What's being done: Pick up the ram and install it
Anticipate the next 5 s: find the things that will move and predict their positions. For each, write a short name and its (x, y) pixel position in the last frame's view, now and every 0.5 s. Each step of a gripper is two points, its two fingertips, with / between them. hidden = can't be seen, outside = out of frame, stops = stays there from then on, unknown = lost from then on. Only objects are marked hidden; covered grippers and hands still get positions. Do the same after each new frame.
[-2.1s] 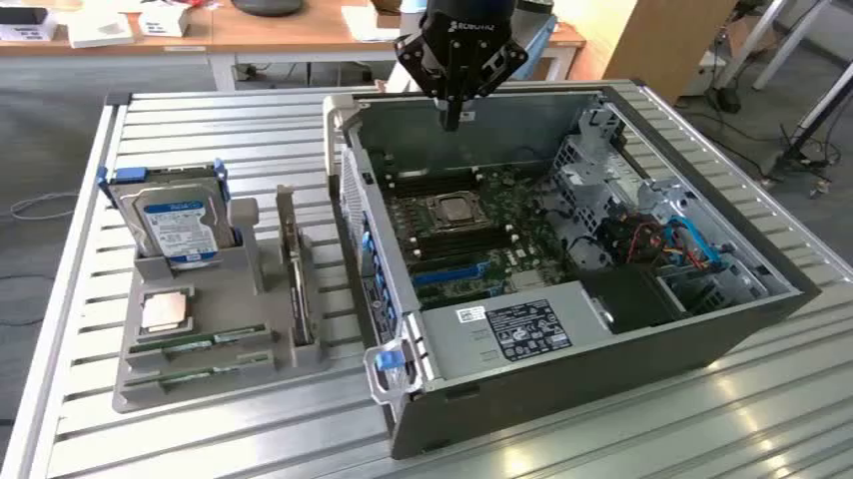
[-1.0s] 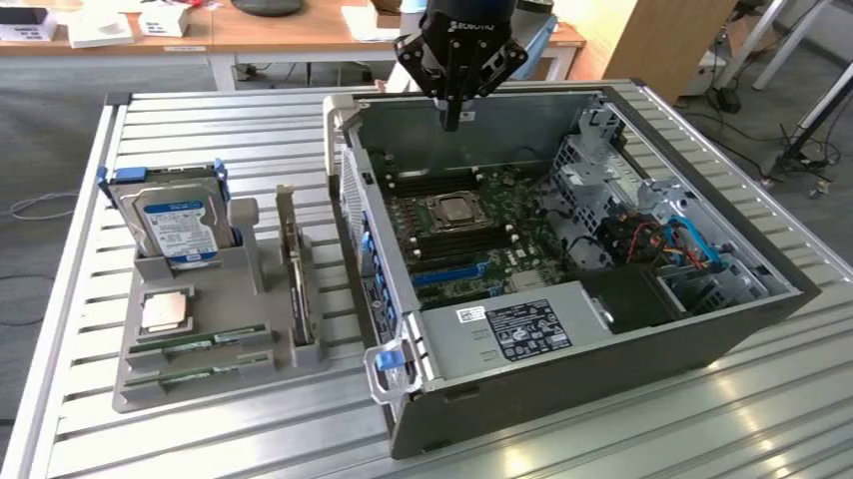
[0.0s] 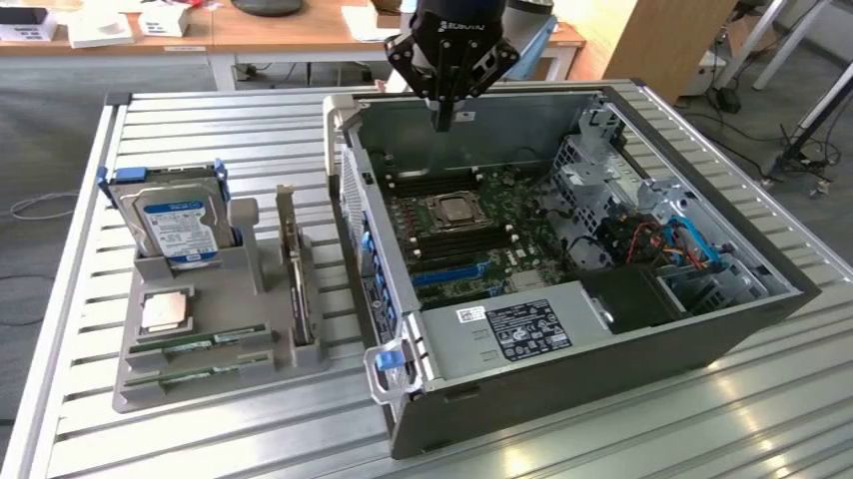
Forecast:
gripper: (440, 126)/(440, 126) (436, 127)/(435, 127) (430, 127)/(430, 127) (425, 127)/(424, 127) (419, 128)/(418, 128) (412, 128)/(412, 128) (405, 129)/(405, 129) (398, 129)/(398, 129) (390, 130)/(389, 130) (382, 131)/(381, 131) (376, 131)/(376, 131)

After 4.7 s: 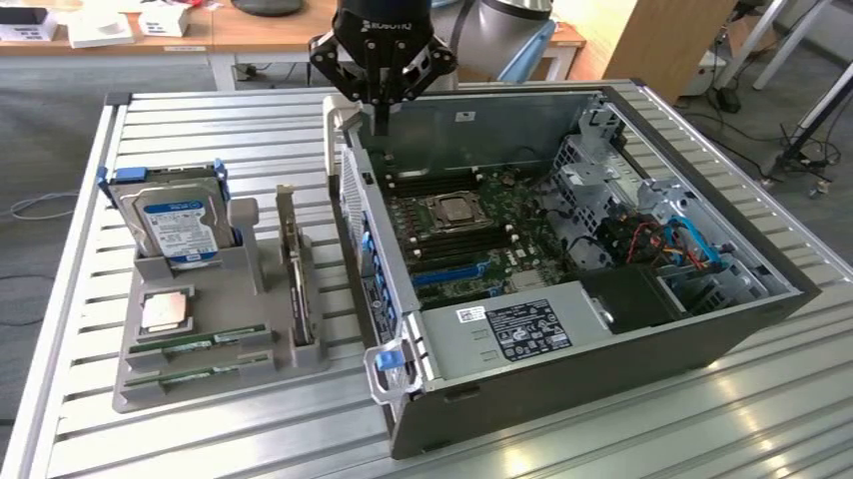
gripper: (380, 131)/(379, 131) (373, 131)/(373, 131) (364, 132)/(363, 132) (355, 133)/(354, 133) (345, 134)/(344, 134) (334, 135)/(333, 135) (323, 136)/(322, 136) (312, 137)/(311, 137) (300, 138)/(300, 138) (289, 138)/(288, 138) (277, 139)/(277, 140)

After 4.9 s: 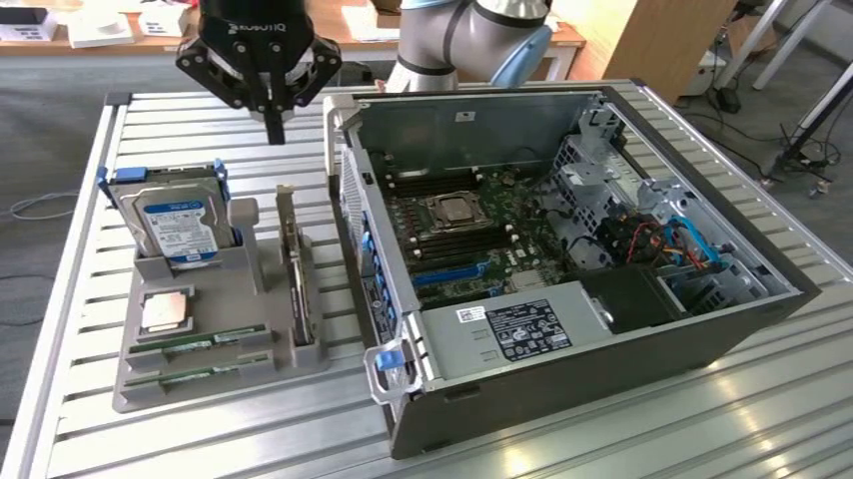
gripper: (280, 139)/(279, 139) (268, 140)/(267, 140) (255, 141)/(255, 141) (244, 142)/(243, 142) (233, 143)/(233, 143) (223, 144)/(222, 144) (215, 145)/(214, 145) (210, 146)/(209, 146) stops

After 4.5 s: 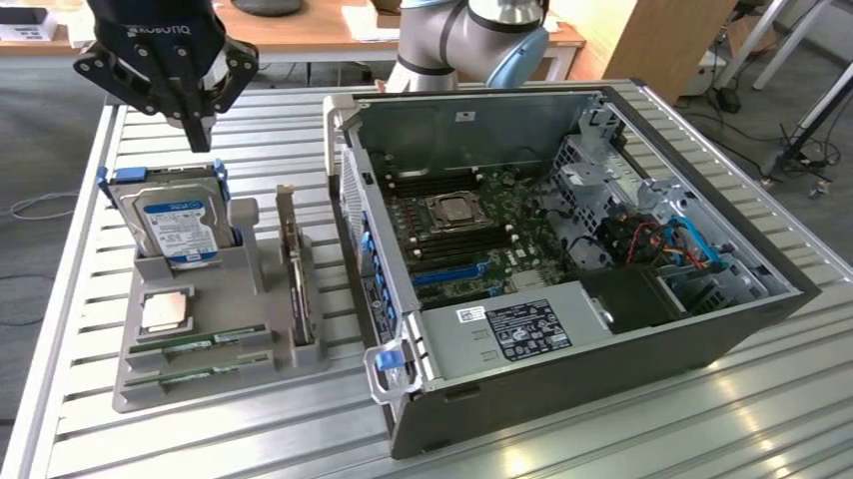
gripper: (204, 146)/(203, 147) (204, 146)/(203, 147) (204, 147)/(203, 147) (203, 151)/(203, 152) (203, 158)/(202, 158) (203, 165)/(202, 165) (202, 172)/(201, 172) (201, 178)/(201, 178) (201, 183)/(200, 183) (201, 187)/(200, 187) (200, 192)/(199, 192)

